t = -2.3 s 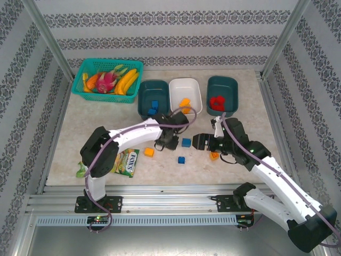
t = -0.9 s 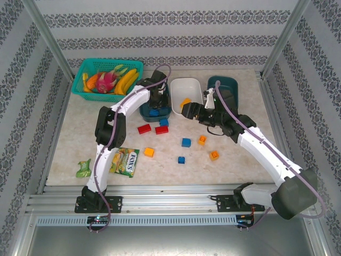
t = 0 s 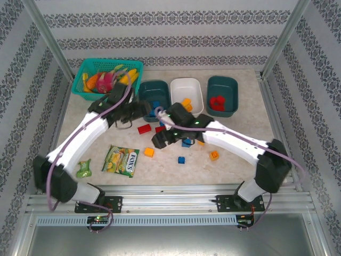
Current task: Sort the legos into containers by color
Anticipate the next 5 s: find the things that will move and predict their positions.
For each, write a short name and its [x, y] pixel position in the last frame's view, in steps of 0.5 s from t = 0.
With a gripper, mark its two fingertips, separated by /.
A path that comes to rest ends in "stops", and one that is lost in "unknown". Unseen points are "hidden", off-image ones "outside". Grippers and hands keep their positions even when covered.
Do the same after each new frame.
orange lego brick: [149, 153] hidden hidden hidden hidden [177, 99] stops
robot's left gripper: [134, 115]/[147, 110] [110, 148]/[123, 140] [111, 150]/[123, 142] [133, 138]/[145, 132] [147, 118]/[159, 113] [147, 116]/[159, 111] [160, 126]/[173, 126] [176, 139]/[190, 143] [181, 143]/[191, 147] [179, 138]/[186, 140] [159, 97]/[165, 96]
robot's right gripper: [155, 142]/[168, 134] [146, 156]/[157, 146] [149, 154]/[154, 150] [173, 109]/[179, 109] [177, 94]/[183, 95] [176, 90]/[185, 93] [187, 100]/[200, 102] [200, 144]/[217, 149] [203, 148]/[220, 154] [203, 149]/[219, 154] [186, 134]/[201, 137]

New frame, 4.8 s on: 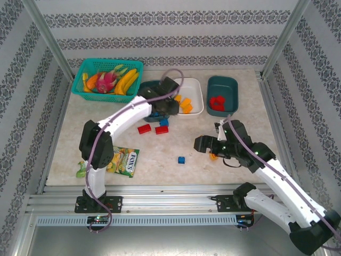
red lego brick: [162, 130] [162, 130] [162, 130] hidden hidden hidden hidden hidden hidden hidden [229, 106]
robot's left gripper: [168, 111]/[175, 111] [160, 97]/[166, 96] [158, 99]/[167, 96] [145, 94]/[158, 89] [122, 131]/[135, 124] [118, 135]/[131, 126] [123, 137]/[136, 130] [157, 125]/[170, 121] [170, 116]/[183, 114] [173, 117]/[186, 115] [176, 118]/[189, 118]
robot's right gripper: [195, 144]/[210, 148] [180, 125]/[195, 128] [179, 125]/[194, 128] [161, 134]/[178, 132] [154, 134]/[171, 131] [156, 132]/[170, 130] [161, 133]/[172, 131] [203, 104]/[214, 108] [222, 92]/[228, 101] [227, 97]/[227, 107] [228, 97]/[228, 110]

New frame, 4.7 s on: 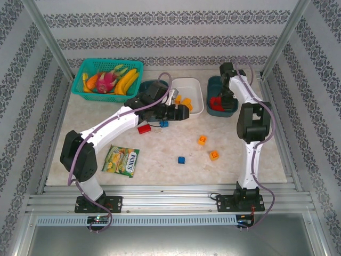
robot's left gripper: [176, 116]/[188, 116] [176, 121]/[189, 121] [175, 128]/[187, 131] [170, 154]/[183, 161] [177, 159]/[191, 163] [179, 161]/[187, 162] [176, 151]/[182, 151] [154, 108]/[159, 107] [150, 103]/[155, 103] [147, 104]/[153, 103] [145, 105]/[155, 104]
robot's right gripper: [228, 97]/[228, 106] [228, 90]/[229, 104] [218, 69]/[227, 85] [207, 130]/[222, 138] [208, 143]/[223, 149] [208, 146]/[222, 150] [204, 141]/[217, 145] [190, 106]/[200, 112] [187, 102]/[197, 109] [187, 106]/[198, 112] [180, 119]/[193, 123]

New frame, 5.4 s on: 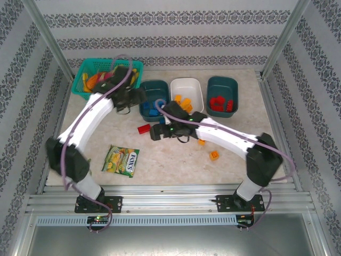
red lego brick: [144, 129] hidden hidden hidden hidden hidden [222, 89] [221, 95] stops
robot's left gripper: [127, 105]/[142, 99] [105, 144]/[118, 134] [102, 150]/[114, 141] [103, 151]/[115, 142] [114, 145]/[126, 138] [161, 114]/[174, 111] [182, 105]/[194, 103] [187, 98]/[199, 96] [177, 104]/[191, 101] [155, 126]/[172, 123] [157, 126]/[171, 125]
robot's right gripper: [154, 134]/[172, 131] [139, 135]/[156, 129] [138, 134]/[153, 129] [141, 131]/[151, 128] [144, 132]/[155, 129] [211, 93]/[222, 97] [218, 86]/[227, 91] [217, 92]/[227, 99] [214, 78]/[227, 86] [192, 133]/[206, 133] [192, 141]/[205, 141]

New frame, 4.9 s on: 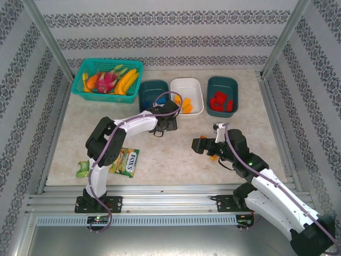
orange lego brick: [202, 140] [202, 140] [202, 140] hidden [202, 140] [202, 140] [202, 140] [202, 140] [202, 140] [201, 133] [196, 117]
robot's left gripper: [156, 128]/[171, 126] [160, 125]/[170, 124] [162, 124]/[168, 124] [159, 109]/[166, 108] [151, 91]/[158, 90] [151, 94]/[157, 93] [150, 96]/[161, 93] [150, 93]/[165, 88] [145, 131]/[159, 129] [146, 132]/[160, 129] [156, 113]/[169, 108]
robot's right gripper: [192, 141]/[205, 141] [192, 141]/[205, 142] [191, 141]/[204, 141] [192, 128]/[206, 128] [183, 107]/[196, 109] [183, 106]/[197, 109] [188, 113]/[203, 117] [198, 131]/[213, 138] [197, 135]/[209, 141] [199, 139]/[204, 141] [192, 102]/[198, 104]

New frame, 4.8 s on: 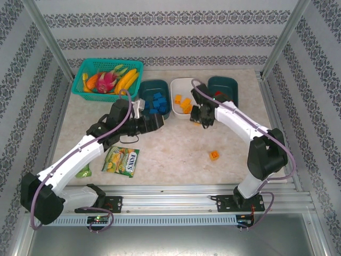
orange lego brick: [198, 121] [194, 110] [192, 101] [195, 102] stops
robot's left gripper: [150, 126]/[164, 122] [158, 100]/[171, 94] [161, 99]/[173, 93] [161, 103]/[173, 98] [163, 123]/[176, 121] [168, 148]/[180, 150] [168, 147]/[180, 150] [169, 145]/[181, 147] [165, 115]/[178, 112] [163, 97]/[174, 90] [166, 90]/[178, 84]
robot's right gripper: [195, 120]/[201, 122] [192, 99]/[197, 100] [193, 100]/[198, 102] [190, 94]/[200, 97] [200, 124]/[216, 129] [209, 159]/[224, 162] [209, 157]/[219, 158] [210, 153]/[216, 154] [191, 111]/[197, 112] [188, 89]/[193, 90] [189, 93]/[194, 94]

